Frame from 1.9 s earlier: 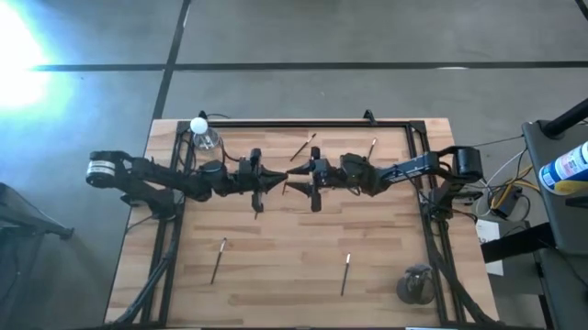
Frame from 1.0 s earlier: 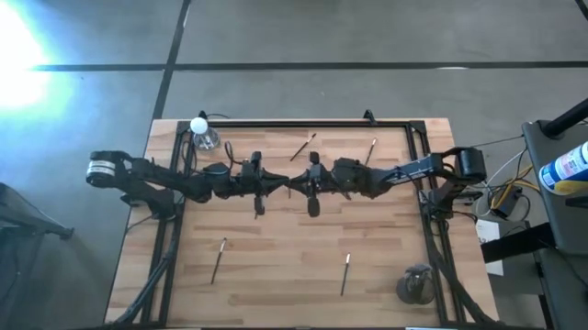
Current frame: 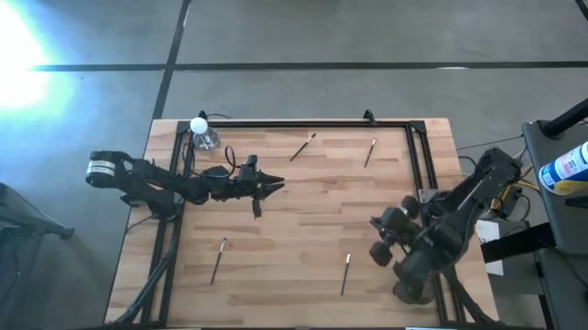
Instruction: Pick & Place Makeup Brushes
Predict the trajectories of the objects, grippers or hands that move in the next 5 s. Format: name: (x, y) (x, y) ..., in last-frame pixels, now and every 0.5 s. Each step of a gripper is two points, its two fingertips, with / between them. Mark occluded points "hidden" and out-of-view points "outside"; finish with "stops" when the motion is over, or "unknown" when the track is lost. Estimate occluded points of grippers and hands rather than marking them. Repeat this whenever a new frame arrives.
black makeup brush: (375, 226) hidden hidden hidden hidden hidden (418, 278) stops
robot's right gripper: (371, 221)/(371, 221) (397, 268)/(397, 268) (404, 270)/(404, 269) (406, 272)/(409, 268) (403, 270)/(406, 266) (378, 239)/(378, 239) (347, 202)/(347, 202) (351, 160)/(351, 160) (371, 145)/(374, 145) (367, 149)/(373, 150) (366, 157)/(367, 156)

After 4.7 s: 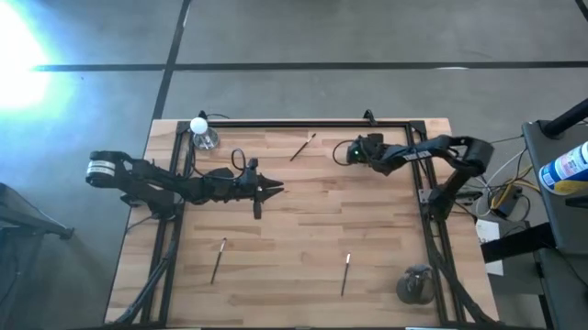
black makeup brush: (370, 153) (363, 170) (356, 187) (350, 189) (347, 188) (347, 191) (347, 196) (368, 211) hidden hidden hidden
robot's right gripper: (366, 151)/(371, 151) (362, 169)/(362, 169) (353, 191)/(353, 190) (338, 185)/(342, 181) (331, 177)/(334, 173) (331, 178)/(332, 177) (326, 179)/(326, 179) (354, 193)/(354, 193) (379, 215)/(379, 215) (383, 256)/(383, 256) (392, 266)/(392, 266)

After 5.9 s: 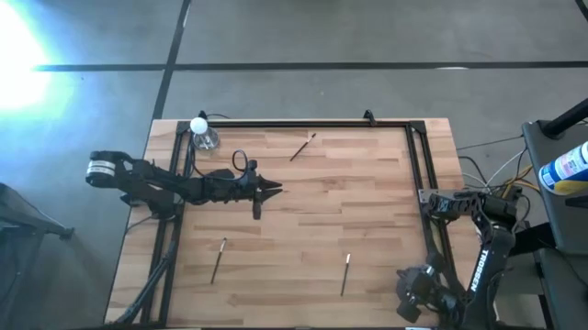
black makeup brush: hidden hidden hidden hidden hidden (259, 201) (259, 199) (257, 195) (256, 191) (263, 191) (285, 199)
robot's left gripper: (282, 186)/(282, 190) (282, 186)/(282, 190) (282, 186)/(282, 190) (282, 186)/(282, 190) (281, 186)/(282, 190) (269, 182)/(271, 184) (257, 181)/(261, 184) (260, 181)/(265, 186) (263, 183)/(264, 184) (278, 175)/(278, 175) (289, 189)/(289, 189)
robot's right gripper: (398, 272)/(398, 272) (397, 274)/(400, 270) (367, 256)/(367, 256) (325, 231)/(325, 231) (316, 183)/(316, 183) (312, 180)/(312, 180) (312, 180)/(312, 180) (311, 180)/(312, 180) (312, 180)/(312, 180) (314, 182)/(314, 182) (298, 199)/(299, 195)

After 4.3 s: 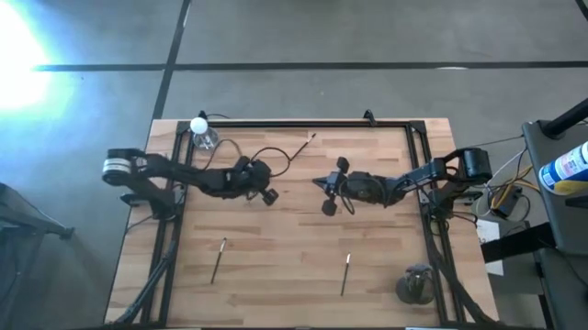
black makeup brush: (254, 188) (279, 196) (293, 202) (304, 208) (315, 214) (347, 227) hidden hidden hidden hidden hidden
robot's left gripper: (271, 176)/(271, 176) (285, 184)/(285, 184) (296, 195)/(296, 195) (297, 194)/(297, 194) (297, 193)/(297, 193) (297, 197)/(297, 197) (296, 199)/(296, 199) (296, 201)/(296, 201) (296, 201)/(296, 201) (296, 201)/(296, 201) (294, 213)/(294, 213)
robot's right gripper: (312, 181)/(312, 180) (305, 194)/(305, 193) (291, 201)/(292, 191) (289, 201)/(289, 198) (315, 214)/(315, 214) (362, 235)/(362, 234) (393, 270)/(393, 270) (404, 273)/(404, 273) (407, 276)/(411, 273) (408, 276)/(412, 271) (372, 269)/(372, 269)

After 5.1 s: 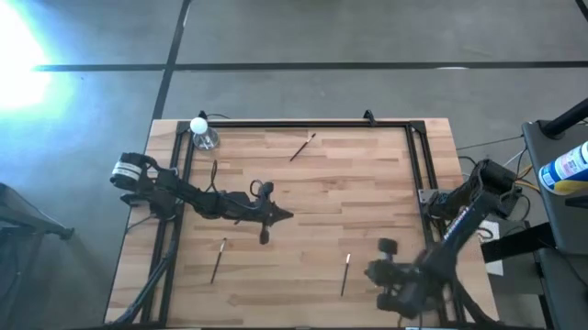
black makeup brush: (345, 274) (345, 274) (339, 270) (334, 265) (320, 251) (306, 240) (299, 241) (296, 240) (293, 236) (293, 231) (295, 225)
robot's left gripper: (293, 215)/(293, 215) (292, 220)/(292, 220) (292, 221)/(292, 221) (293, 222)/(293, 222) (295, 236)/(296, 242) (297, 238)/(298, 246) (303, 234)/(303, 243) (303, 236)/(302, 245) (300, 241)/(300, 242) (297, 231)/(297, 231) (307, 226)/(307, 226)
robot's right gripper: (366, 273)/(366, 273) (352, 262)/(351, 258) (351, 257)/(348, 252) (350, 256)/(350, 256) (334, 243)/(334, 243) (323, 238)/(323, 238) (316, 239)/(316, 239) (312, 238)/(312, 238) (312, 239)/(312, 239) (323, 227)/(323, 227) (320, 229)/(319, 224)

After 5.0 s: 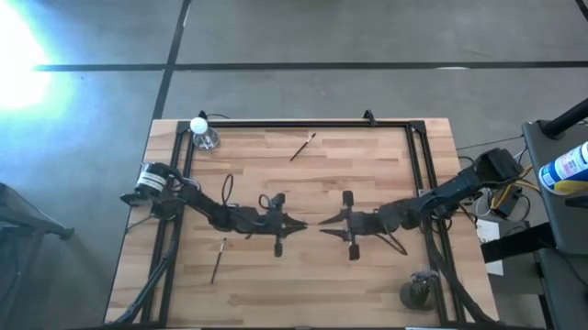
black makeup brush: (295, 225) (302, 225) (306, 221) (312, 224) (341, 240) (378, 256) (413, 259) hidden hidden hidden hidden
robot's left gripper: (307, 226)/(307, 226) (315, 224)/(315, 225) (317, 221)/(317, 221) (317, 218)/(317, 222) (316, 215)/(317, 223) (314, 220)/(314, 228) stops
robot's right gripper: (320, 229)/(319, 224) (312, 227)/(312, 214) (310, 219)/(310, 213) (311, 219)/(311, 218) (347, 239)/(347, 239) (378, 260)/(378, 260) (413, 274)/(413, 273) (425, 276)/(425, 276) (421, 282)/(421, 282) (422, 290)/(426, 284) (419, 302)/(419, 302)

